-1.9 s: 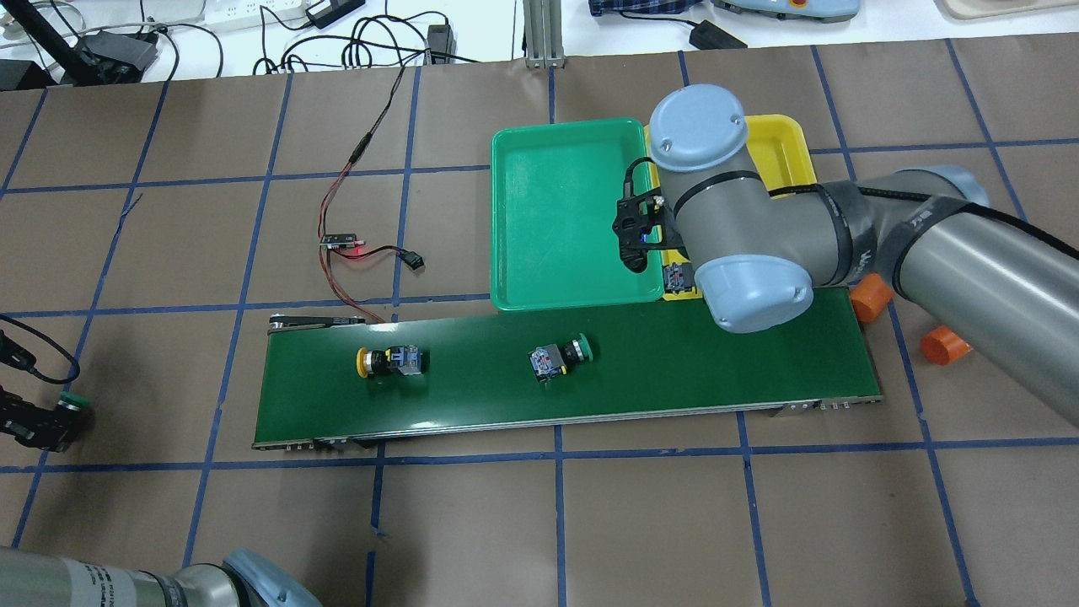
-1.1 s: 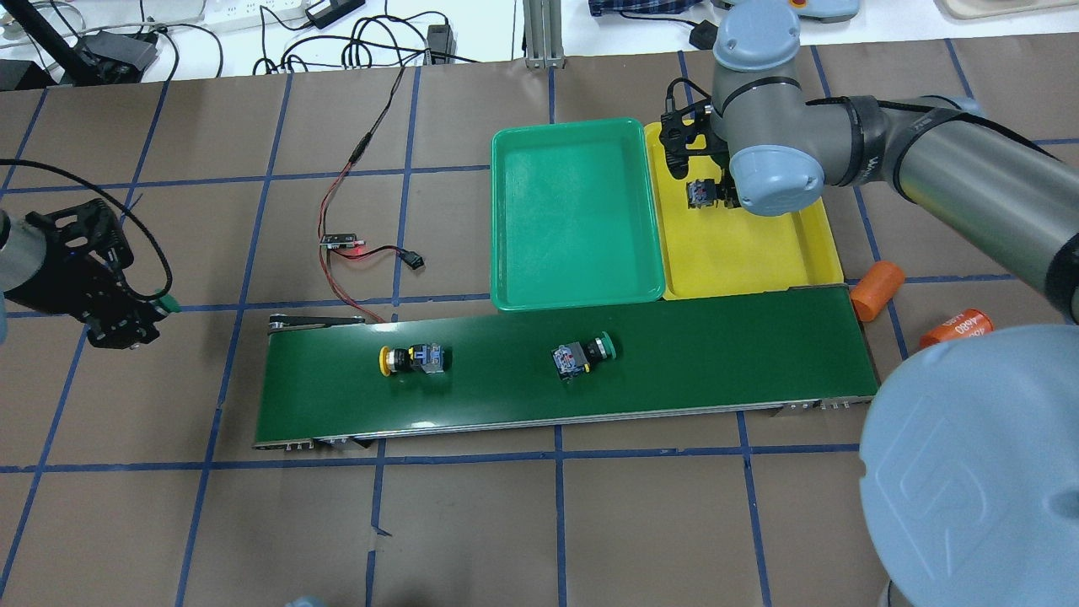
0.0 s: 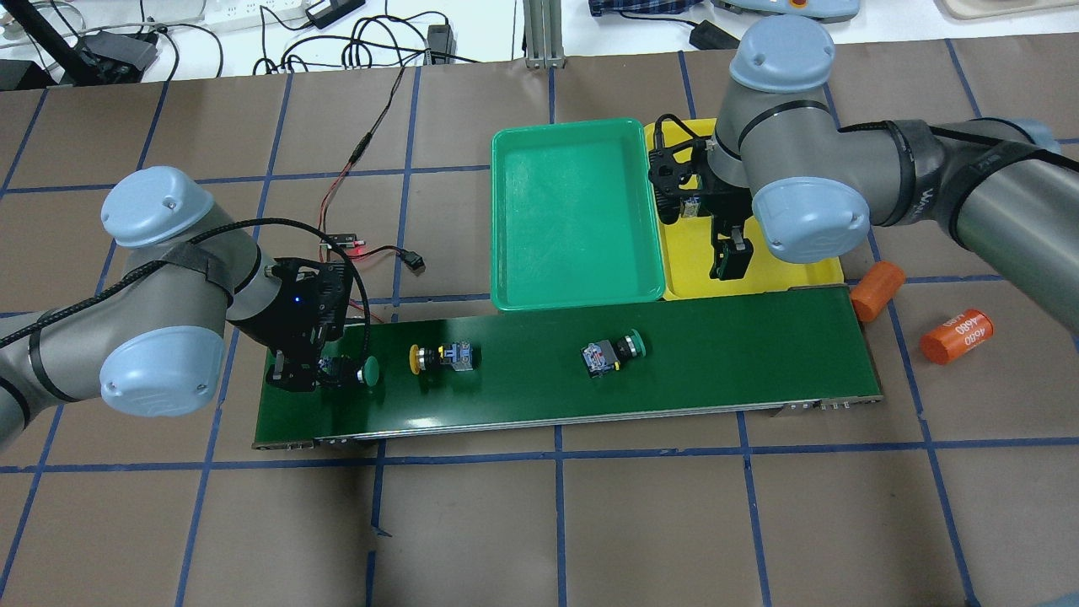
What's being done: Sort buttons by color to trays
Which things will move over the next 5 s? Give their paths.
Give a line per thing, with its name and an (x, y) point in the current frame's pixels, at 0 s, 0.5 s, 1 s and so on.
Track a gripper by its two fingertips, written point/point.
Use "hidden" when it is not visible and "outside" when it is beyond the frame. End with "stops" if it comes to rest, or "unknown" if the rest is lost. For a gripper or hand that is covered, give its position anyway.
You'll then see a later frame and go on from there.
green push button: (614, 352) (627, 351) (640, 351) (654, 350) (667, 349) (682, 349) (694, 341) (691, 289) (688, 237) (630, 206) (592, 219)
yellow push button: (442, 357) (455, 356) (468, 355) (482, 354) (495, 353) (509, 352) (523, 351) (537, 350) (550, 349) (565, 348) (580, 347)
green push button: (347, 371) (359, 369) (372, 367) (386, 367) (399, 366) (413, 365) (427, 364) (441, 362) (454, 361) (469, 360) (484, 359)
robot's left gripper: (337, 339)/(329, 381) (324, 293)/(319, 357) (312, 241)/(323, 303) (314, 225)/(348, 279) (292, 232)/(361, 259) (246, 241)/(333, 245) stops
robot's right gripper: (717, 273)/(706, 217) (687, 293)/(681, 236) (671, 316)/(663, 259) (685, 355)/(674, 297) (689, 376)/(676, 317) (694, 378)/(681, 327) (721, 358)/(715, 336) (742, 336)/(735, 315) (709, 248)/(704, 228) (642, 194)/(638, 175) (598, 213)/(595, 191)

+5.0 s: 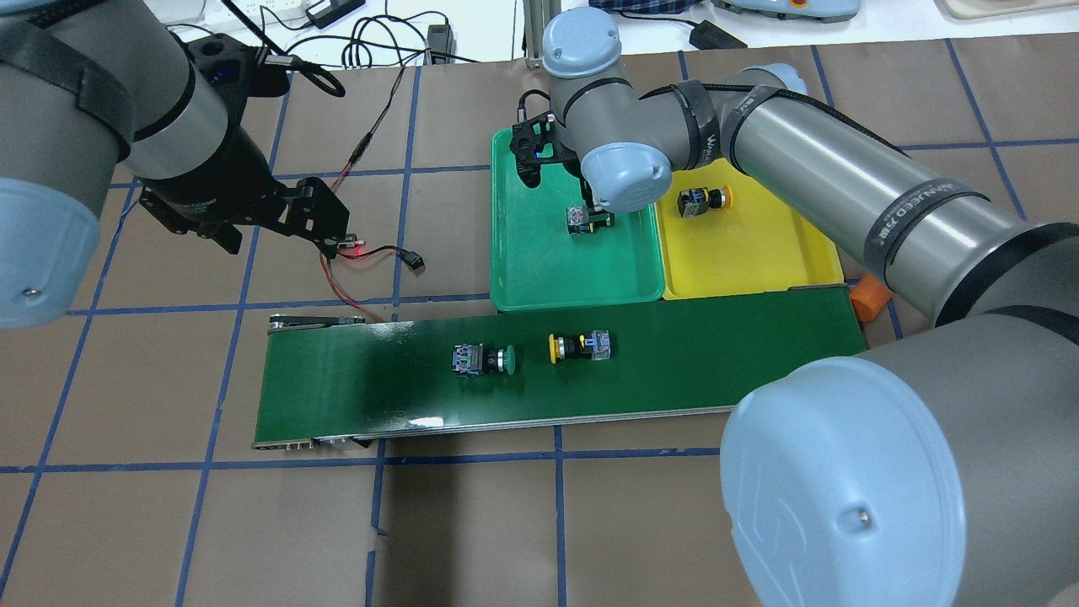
yellow push button: (580, 347) (594, 345) (609, 344) (624, 343) (638, 342) (652, 341) (666, 339) (680, 338) (694, 337) (707, 334) (717, 317)
green push button: (484, 359) (498, 357) (513, 357) (527, 356) (542, 355) (556, 354) (570, 353) (584, 351) (598, 350) (612, 349) (626, 348)
robot's right gripper: (598, 214)/(595, 191) (593, 229)/(586, 179) (649, 257)/(640, 203) (728, 328)/(714, 270) (740, 361)/(726, 301) (722, 368)/(709, 308) (714, 372)/(702, 313) (707, 372)/(695, 314) (702, 368)/(691, 313) (725, 343)/(718, 315) (740, 332)/(734, 311)

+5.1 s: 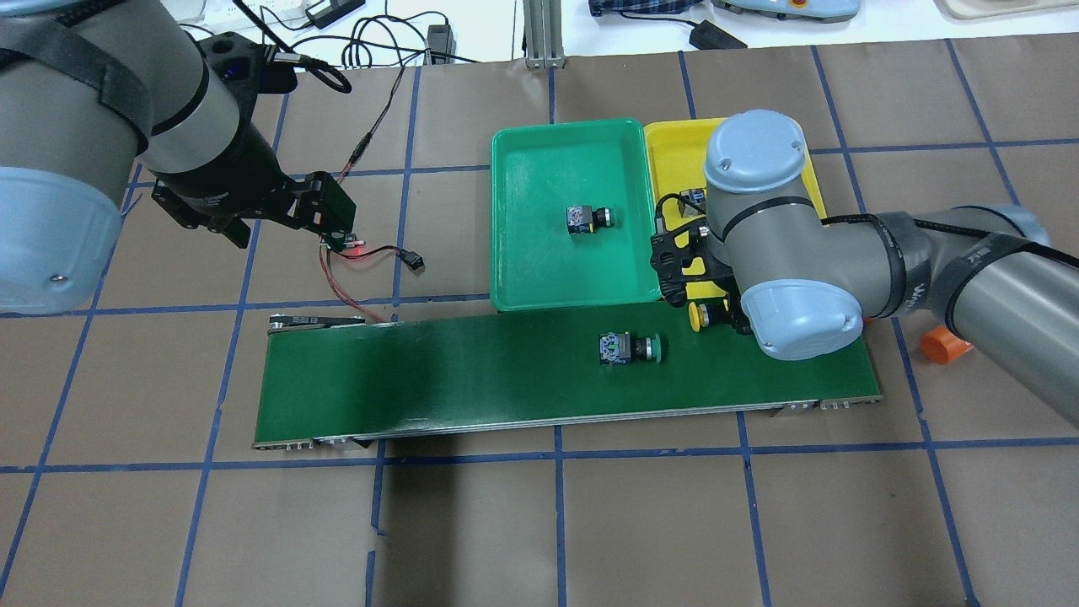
yellow push button: (720, 312) (722, 255) (722, 203) (715, 221) stops
green push button: (631, 347) (644, 346) (658, 346) (671, 345) (685, 343) (699, 342) (712, 341) (726, 341) (739, 339) (753, 334) (767, 309)
robot's right gripper: (740, 320)/(734, 299) (728, 217)/(723, 197) (735, 210)/(732, 190) (731, 230)/(723, 181) (752, 300)/(738, 246) (758, 368)/(745, 307) (753, 373)/(740, 312) (748, 370)/(736, 311) (751, 362)/(742, 320) (769, 348)/(764, 327) (782, 319)/(777, 298)

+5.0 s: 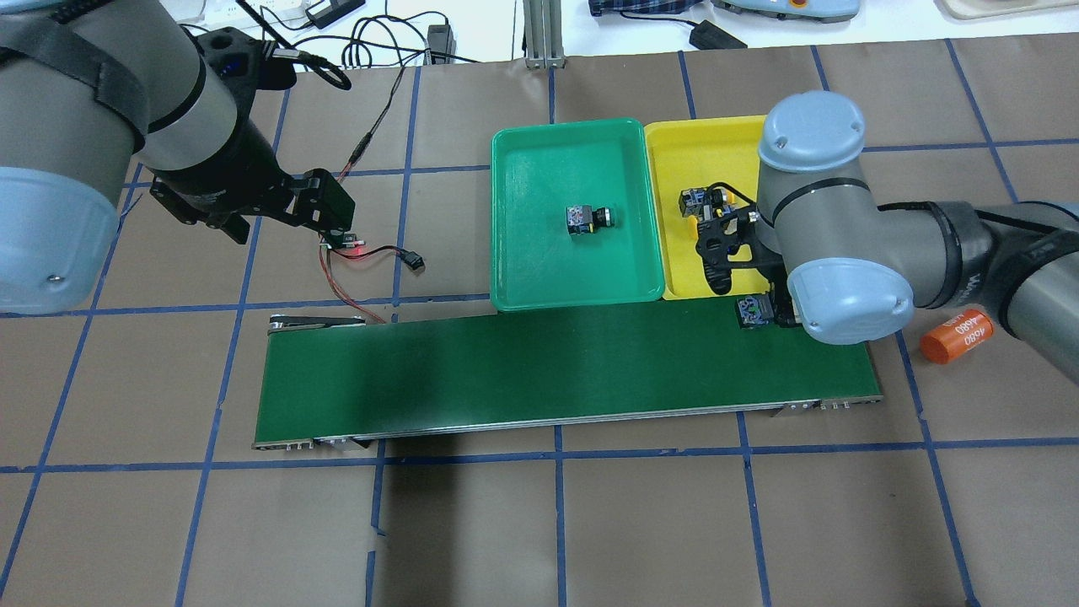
green push button: (767, 309) (720, 231) (637, 180) (570, 184) (547, 208) (509, 216) stops
robot's right gripper: (782, 319)/(778, 297) (742, 240)/(739, 220) (642, 181)/(639, 162) (583, 188)/(580, 169) (566, 209)/(561, 177) (600, 186)/(594, 132) (682, 168)/(674, 110) (728, 157)/(717, 89) (732, 167)/(733, 100) (704, 174)/(746, 115) (690, 172)/(752, 124)

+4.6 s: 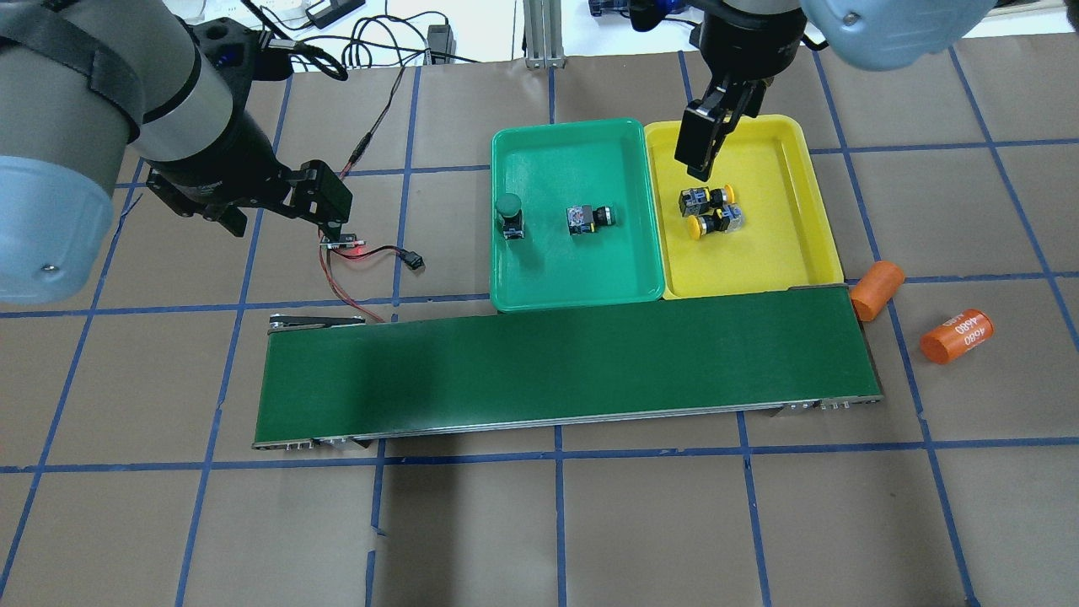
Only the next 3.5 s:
robot's right gripper: (699, 175)/(745, 117) (699, 167)/(763, 119) (758, 139)/(836, 106) (736, 130)/(822, 121) stops

